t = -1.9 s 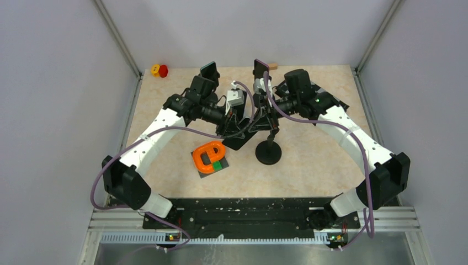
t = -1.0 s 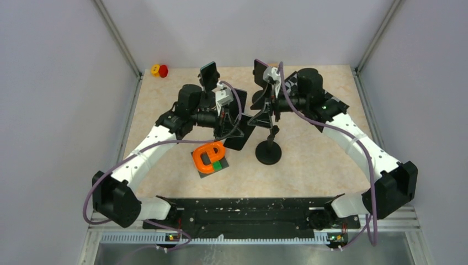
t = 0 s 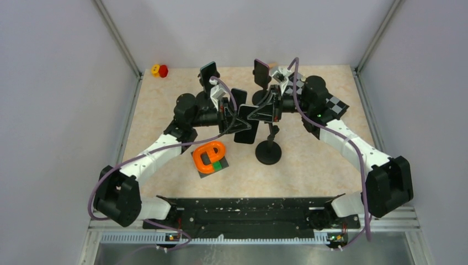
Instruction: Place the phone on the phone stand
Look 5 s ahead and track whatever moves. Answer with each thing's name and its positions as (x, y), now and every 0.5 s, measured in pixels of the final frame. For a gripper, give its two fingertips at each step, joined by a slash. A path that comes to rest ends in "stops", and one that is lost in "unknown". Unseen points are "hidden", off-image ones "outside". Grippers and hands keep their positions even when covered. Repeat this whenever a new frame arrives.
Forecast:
black phone: (247, 124) (250, 124) (251, 122) (252, 120) (269, 114) (287, 110) (293, 109) (294, 109) (294, 109) (286, 112) (275, 117)
left gripper: (252, 127)/(247, 130) (252, 130)/(249, 132) (253, 129)/(249, 131) (254, 127)/(250, 130) (253, 118)/(255, 131) (261, 114)/(263, 129) (269, 118)/(268, 128) (272, 121)/(269, 128) (272, 120)/(270, 126) (270, 119)/(268, 125) (267, 117)/(265, 124)
right gripper: (247, 116)/(250, 119) (250, 116)/(253, 119) (250, 116)/(253, 119) (249, 115)/(252, 118) (268, 108)/(271, 112) (286, 104)/(289, 108) (292, 103)/(296, 107) (292, 103)/(296, 107) (292, 103)/(296, 107) (284, 106)/(288, 109) (273, 112)/(276, 115)

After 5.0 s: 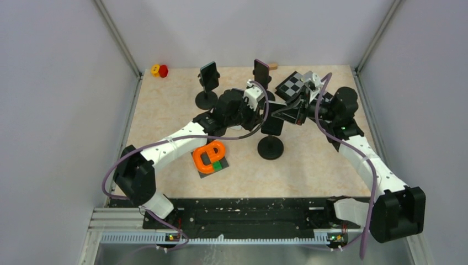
black phone: (274, 118) (268, 125) (261, 131) (259, 134) (264, 130) (263, 131) (261, 131) (261, 131) (263, 131) (269, 132) (275, 130)
right gripper: (272, 113)/(276, 116) (266, 120)/(269, 122) (259, 127)/(263, 129) (257, 129)/(260, 132) (259, 125)/(263, 128) (259, 126)/(262, 128) (258, 126)/(261, 129) (258, 127)/(262, 130) (260, 127)/(263, 130) (265, 128)/(268, 131) (271, 125)/(274, 128)

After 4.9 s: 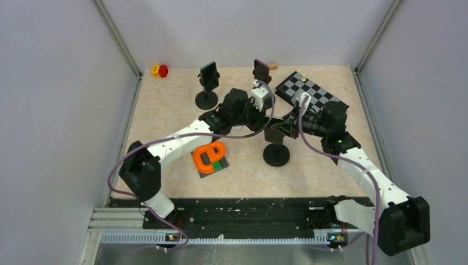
black phone: (275, 130) (279, 130) (281, 128) (283, 126) (284, 125) (283, 124) (282, 124) (282, 125) (285, 127) (286, 131) (285, 135)
right gripper: (270, 125)/(273, 128) (276, 124)/(279, 128) (280, 123)/(284, 126) (281, 120)/(284, 124) (280, 118)/(284, 122) (280, 117)/(284, 121) (279, 117)/(283, 121) (279, 117)/(282, 121) (281, 120)/(285, 124) (282, 125)/(286, 128) (282, 130)/(285, 133)

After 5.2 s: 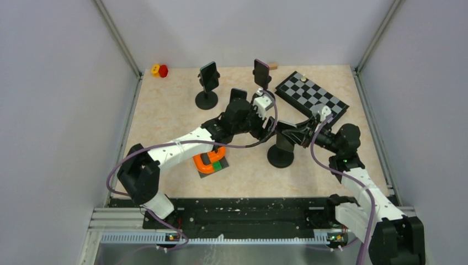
black phone: (286, 136) (286, 134) (286, 134) (287, 136) (287, 138) (288, 139) (288, 139) (283, 138) (276, 136) (268, 135) (227, 106)
black round-base phone stand: (282, 148) (282, 146) (282, 147) (282, 148) (283, 149) (283, 149) (283, 149) (278, 149) (271, 148) (264, 148) (229, 119)
left gripper: (274, 122)/(266, 140) (290, 155)/(287, 173) (287, 154)/(284, 171) (280, 144)/(276, 159) (273, 134)/(268, 147) (278, 132)/(270, 143) (287, 132)/(278, 143) (285, 130)/(276, 141) (276, 128)/(269, 137) (268, 125)/(262, 134) (227, 102)/(222, 111)
right gripper: (282, 131)/(285, 134) (285, 127)/(288, 132) (286, 126)/(288, 133) (288, 124)/(286, 135) (291, 122)/(285, 138) (295, 123)/(287, 140) (301, 125)/(292, 143) (303, 125)/(294, 143) (304, 124)/(293, 142) (305, 124)/(293, 141) (305, 121)/(292, 137)

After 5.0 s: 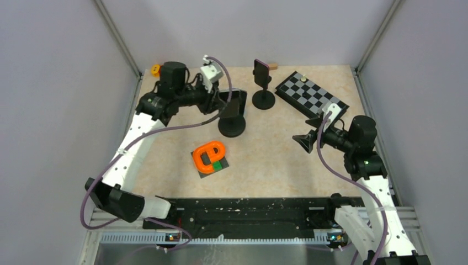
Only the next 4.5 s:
black phone: (230, 107) (172, 89) (166, 84) stops
black round-base phone stand: (232, 119) (175, 106) (171, 99) stops
left gripper: (230, 102)/(224, 111) (172, 84)/(169, 97) (164, 76)/(163, 88) (160, 72)/(160, 89) (157, 69)/(156, 90) (153, 73)/(154, 99) (159, 114)/(166, 137) (160, 134)/(168, 154) (162, 137)/(168, 157) (163, 139)/(168, 160)
right gripper: (305, 121)/(292, 137) (305, 120)/(292, 135) (305, 120)/(292, 136) (307, 120)/(292, 136) (308, 121)/(292, 136) (311, 125)/(296, 132) (313, 115)/(308, 131) (316, 123)/(312, 138) (320, 130)/(312, 139) (324, 135)/(312, 140)

